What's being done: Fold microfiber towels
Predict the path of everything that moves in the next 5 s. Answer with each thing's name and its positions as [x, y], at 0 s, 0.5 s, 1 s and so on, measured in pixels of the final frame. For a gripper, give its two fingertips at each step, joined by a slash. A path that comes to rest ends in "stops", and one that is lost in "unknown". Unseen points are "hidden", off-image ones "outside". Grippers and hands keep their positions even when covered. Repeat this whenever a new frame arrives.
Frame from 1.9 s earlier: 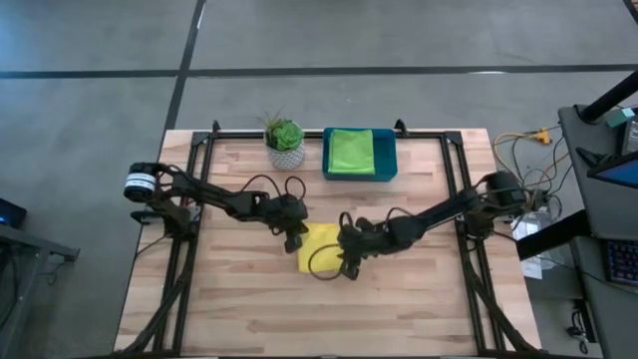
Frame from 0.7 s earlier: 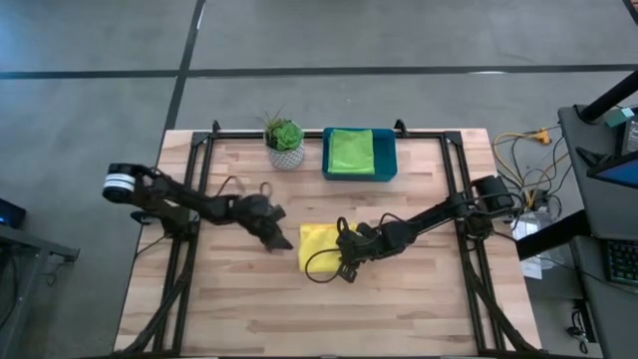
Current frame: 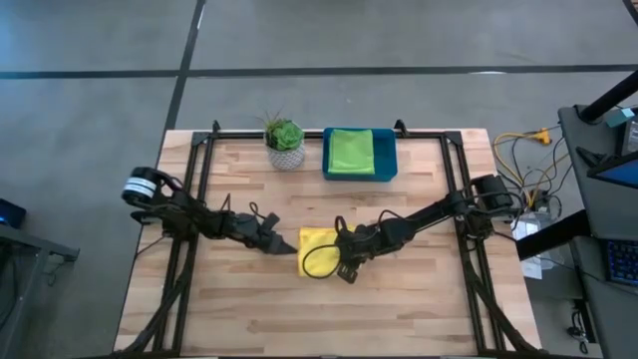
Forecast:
robot's left gripper: [295, 252]/[297, 253] [294, 258]/[298, 259] [297, 269]/[303, 270] [300, 262]/[307, 263] [302, 253]/[309, 252] [301, 258]/[305, 258] [296, 246]/[299, 247] [302, 233]/[305, 234] [302, 230]/[304, 232] [311, 223]/[311, 230] [319, 240]/[317, 247]

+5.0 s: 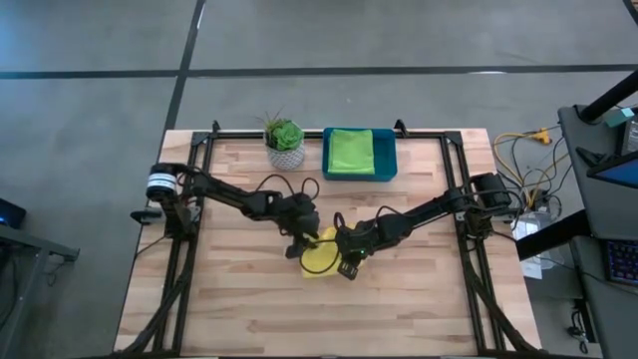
yellow microfiber towel: [332, 250] [332, 251] [330, 250] [330, 250] [330, 250] [330, 249] [332, 246] [335, 243] [338, 241] [343, 240] [344, 240]
robot's left gripper: [319, 240]/[317, 247] [310, 245]/[310, 245] [309, 229]/[309, 229] [303, 223]/[303, 223] [303, 234]/[303, 234] [306, 242]/[306, 242] [309, 226]/[309, 226] [304, 266]/[304, 266] [312, 251]/[312, 251] [321, 247]/[321, 247] [330, 251]/[330, 251]
robot's right gripper: [344, 259]/[345, 256] [344, 258]/[345, 255] [344, 257]/[345, 255] [344, 257]/[345, 255] [344, 257]/[345, 255] [344, 257]/[345, 255] [341, 241]/[342, 239] [350, 230]/[351, 228] [353, 234]/[355, 232] [362, 258]/[364, 256] [369, 254]/[371, 252]

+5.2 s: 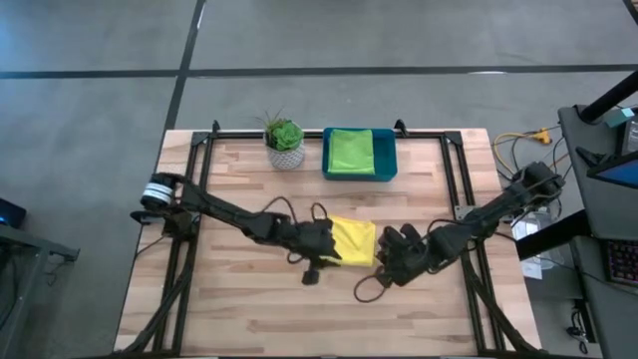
robot's left gripper: [340, 259]/[339, 264] [372, 255]/[372, 273] [360, 253]/[363, 268] [361, 252]/[363, 264] [347, 255]/[349, 266] [340, 255]/[342, 260] [351, 249]/[351, 249] [350, 234]/[350, 234] stops
robot's right gripper: [375, 255]/[377, 253] [397, 265]/[398, 262] [405, 266]/[405, 264] [407, 266]/[407, 263] [407, 266]/[407, 263] [406, 268]/[407, 265] [399, 270]/[399, 267] [373, 261]/[374, 246] [362, 250]/[364, 230] [360, 245]/[361, 232] [364, 236]/[364, 236]

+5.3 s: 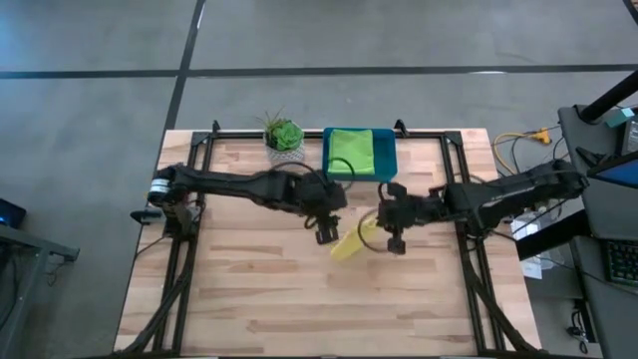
yellow microfiber towel: [358, 236] [356, 213] [351, 209] [352, 203] [346, 180] [345, 156] [351, 131] [354, 109] [352, 125] [354, 133] [353, 142]
robot's left gripper: [337, 205]/[340, 217] [342, 194]/[346, 211] [334, 203]/[336, 216] [331, 202]/[331, 203] [324, 168]/[324, 169] [314, 145]/[316, 155] [304, 129]/[309, 144] [303, 131]/[310, 144] [300, 142]/[308, 154] stops
robot's right gripper: [371, 225]/[371, 225] [365, 206]/[365, 206] [359, 199]/[359, 199] [368, 191]/[368, 191] [370, 166]/[370, 166] [359, 149]/[359, 148] [361, 120]/[361, 120] [358, 104]/[358, 104] [357, 135]/[357, 135] [360, 145]/[360, 145] [351, 157]/[351, 157]

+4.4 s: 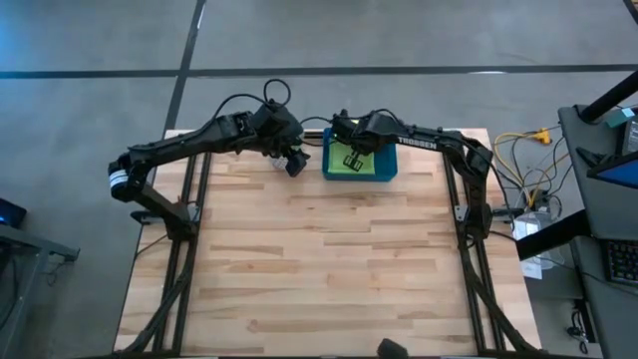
yellow microfiber towel: [354, 132] [353, 141] [353, 148] stops
robot's left gripper: [301, 143]/[308, 155] [301, 144]/[309, 156] [304, 150]/[311, 163] [304, 152]/[311, 165] [323, 163]/[328, 173] [336, 170]/[336, 171] [335, 158]/[336, 158] [336, 157]/[336, 158] [335, 154]/[335, 154] [335, 154]/[336, 154] [338, 160]/[339, 161]
robot's right gripper: [363, 142]/[363, 142] [352, 155]/[352, 155] [348, 166]/[348, 166] [345, 171]/[348, 165] [353, 160]/[356, 155] [361, 171]/[361, 171] [360, 153]/[360, 153] [355, 139]/[355, 139] [360, 146]/[360, 146] [361, 167]/[361, 167] [351, 146]/[351, 146]

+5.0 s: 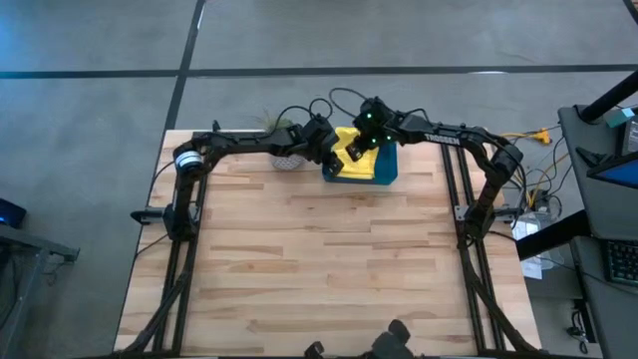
robot's left gripper: [338, 160]/[339, 161] [334, 173]/[335, 174] [336, 171]/[336, 172] [335, 172]/[336, 173] [337, 167]/[337, 167] [336, 162]/[337, 162] [332, 146]/[332, 146] [332, 139]/[332, 139] [336, 115]/[336, 115] [343, 148]/[343, 148] [260, 131]/[260, 131]
robot's right gripper: [351, 146]/[351, 146] [354, 140]/[354, 140] [341, 132]/[341, 132] [333, 127]/[333, 127] [356, 141]/[356, 141] [362, 140]/[362, 140] [355, 167]/[355, 167] [360, 163]/[360, 163] [366, 153]/[366, 153] [356, 152]/[356, 152] [456, 120]/[456, 120]

